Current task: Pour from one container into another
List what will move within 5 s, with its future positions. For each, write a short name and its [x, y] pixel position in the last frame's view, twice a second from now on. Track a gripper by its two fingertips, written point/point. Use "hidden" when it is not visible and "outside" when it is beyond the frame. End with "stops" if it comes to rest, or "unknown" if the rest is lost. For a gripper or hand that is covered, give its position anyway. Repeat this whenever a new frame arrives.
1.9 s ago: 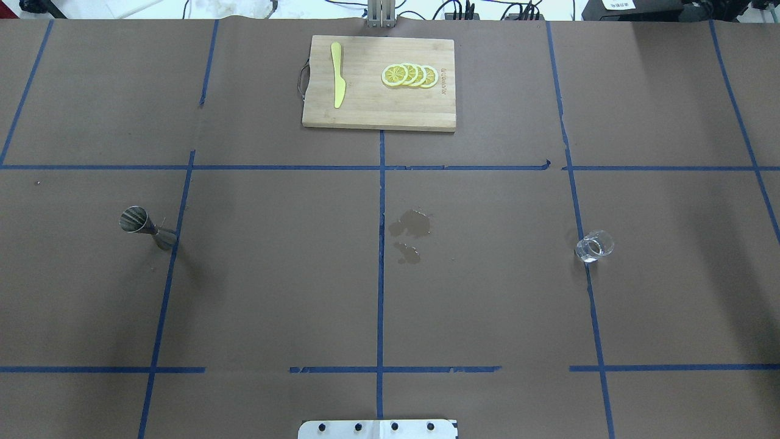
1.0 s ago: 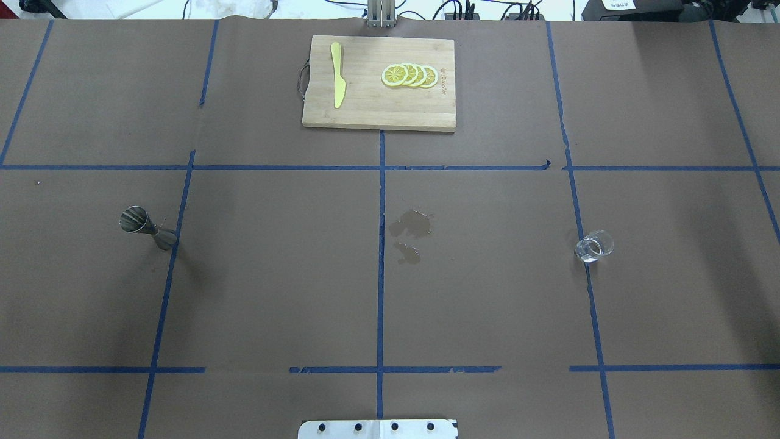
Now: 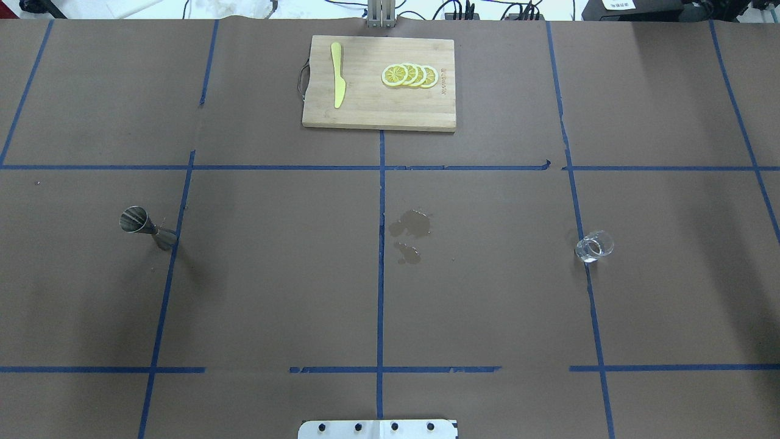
robot's left gripper: outside outside outside/[35, 158] [36, 172]/[82, 181] [75, 212]/[121, 217] [78, 224]/[129, 227] [93, 231]/[144, 233] [102, 228]/[153, 230] [114, 228]/[164, 229] stops

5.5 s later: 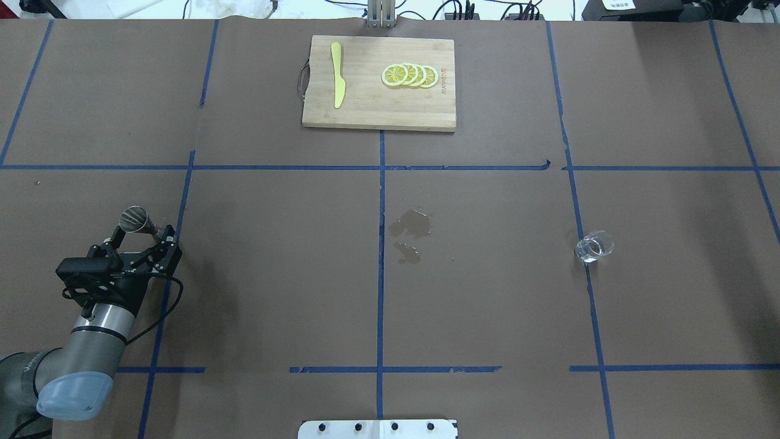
steel jigger: [147, 228] [147, 228] [144, 227] [139, 226] [133, 224] [121, 221] [131, 220] [140, 219] [148, 217] stops
robot's left gripper: [125, 229]/[171, 228] [133, 228]/[175, 228] [138, 227]/[170, 226] [141, 225]/[163, 225] [138, 223]/[149, 223] [127, 217]/[138, 219] [140, 216]/[151, 218] [147, 215]/[158, 217] [155, 213]/[166, 214] stops
robot's right gripper: outside outside outside outside outside outside outside outside [699, 185]/[742, 190] [617, 219]/[664, 220] [589, 245]/[638, 244]

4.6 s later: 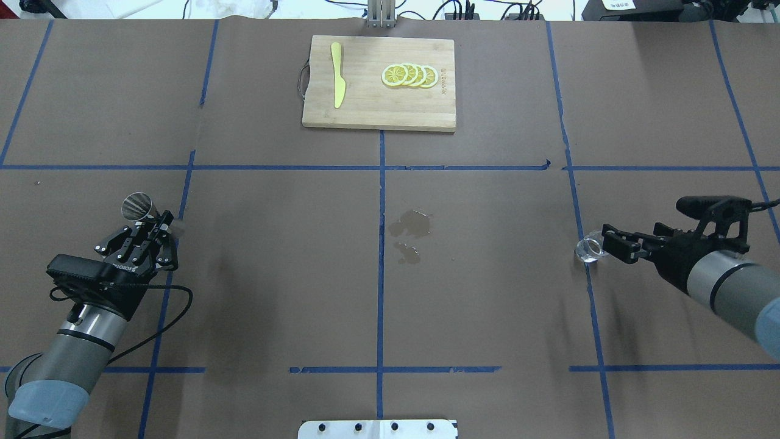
robot's right gripper: [605, 227]/[652, 227] [588, 251]/[638, 248] [579, 257]/[627, 254] [570, 256]/[617, 254] [572, 253]/[618, 252] [576, 251]/[622, 250] [576, 251]/[622, 250] [571, 249]/[616, 248] [569, 245]/[615, 244] [568, 242]/[613, 241] [572, 239]/[602, 238]

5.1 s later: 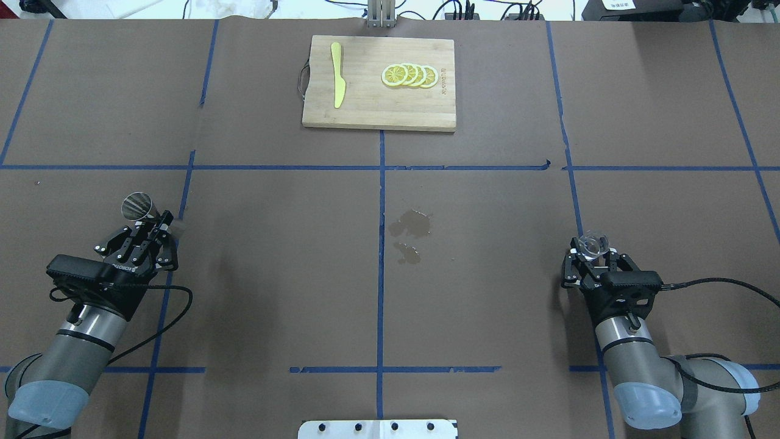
steel jigger: [151, 216] [151, 216] [159, 215] [207, 212] [256, 218] [303, 226] [330, 226] [357, 227] [377, 226] [389, 225] [395, 224]
small clear glass cup: [591, 248] [591, 243] [585, 231] [565, 221] [532, 219] [496, 218] [467, 220] [438, 221] [423, 218] [423, 210] [424, 207]
robot's left gripper: [159, 211]/[170, 213] [159, 211]/[170, 213] [169, 210]/[179, 212] [217, 207]/[228, 210] [270, 220]/[280, 225] [311, 226]/[320, 233] [357, 229]/[365, 237] [373, 229]/[380, 237] [385, 228]/[393, 237] [396, 228]/[404, 237] [400, 228]/[407, 236]
robot's right gripper: [572, 238]/[600, 238] [573, 235]/[598, 235] [566, 222]/[590, 221] [547, 213]/[572, 212] [504, 207]/[531, 203] [472, 214]/[501, 208] [429, 222]/[459, 214] [403, 222]/[434, 213] [404, 211]/[435, 201] [405, 204]/[436, 195] [409, 205]/[440, 195]

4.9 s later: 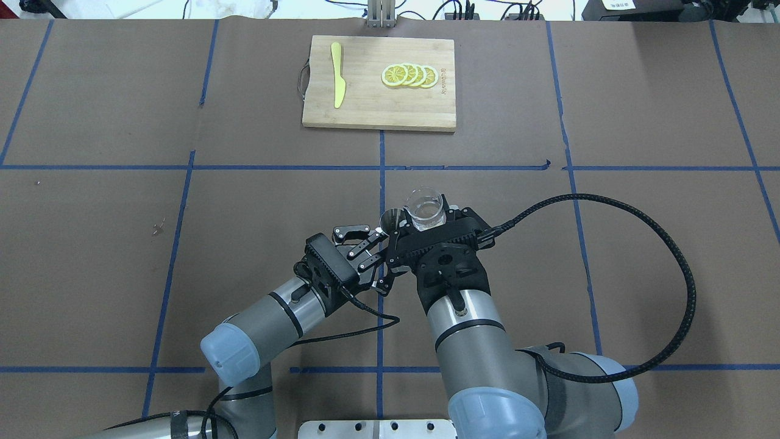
small clear glass cup: [424, 207] [424, 206] [424, 205] [425, 204] [427, 201] [429, 200] [430, 199] [432, 197] [434, 196] stops
robot's right gripper: [408, 205]/[439, 195] [411, 204]/[442, 194] [411, 202]/[440, 190] [414, 201]/[443, 188] [419, 199]/[446, 184] [423, 197]/[449, 181] [426, 195]/[450, 178] [427, 194]/[451, 176] [431, 194]/[452, 175] stops

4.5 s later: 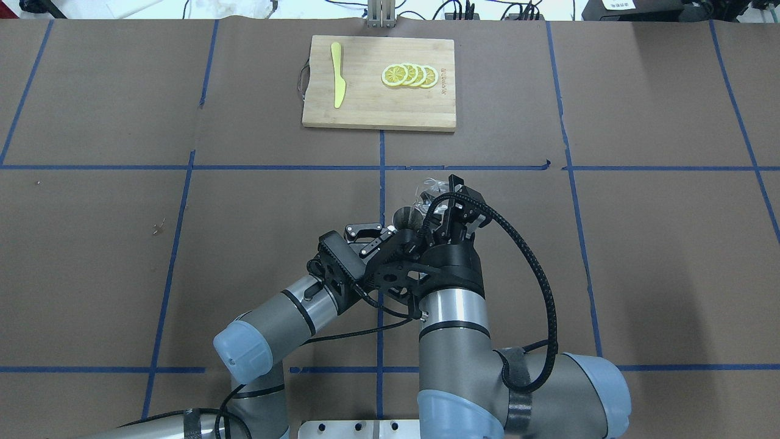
steel jigger: [408, 222] [409, 222] [409, 222] [409, 222] [409, 222] [410, 222] [411, 221] [412, 219] [408, 213] [384, 199] [281, 197]
small clear glass cup: [435, 195] [437, 194] [439, 193] [439, 192] [440, 192] [440, 191] [436, 191] [432, 190] [439, 188] [480, 199] [519, 205]
robot's left gripper: [411, 226]/[419, 234] [412, 226]/[420, 234] [413, 226]/[421, 234] [413, 226]/[421, 234] [413, 225]/[421, 234] [413, 225]/[421, 233] [415, 224]/[423, 233] [415, 223]/[423, 232] [411, 215]/[419, 223] [389, 200]/[398, 208] [326, 184]/[336, 191]
robot's right gripper: [433, 194]/[453, 175] [435, 193]/[453, 173] [437, 190]/[453, 168] [439, 188]/[454, 167] [440, 188]/[454, 166] [439, 188]/[453, 166] [435, 191]/[452, 169] [428, 187]/[450, 167] [432, 185]/[460, 167] [460, 192]/[493, 181] [529, 205]/[561, 199]

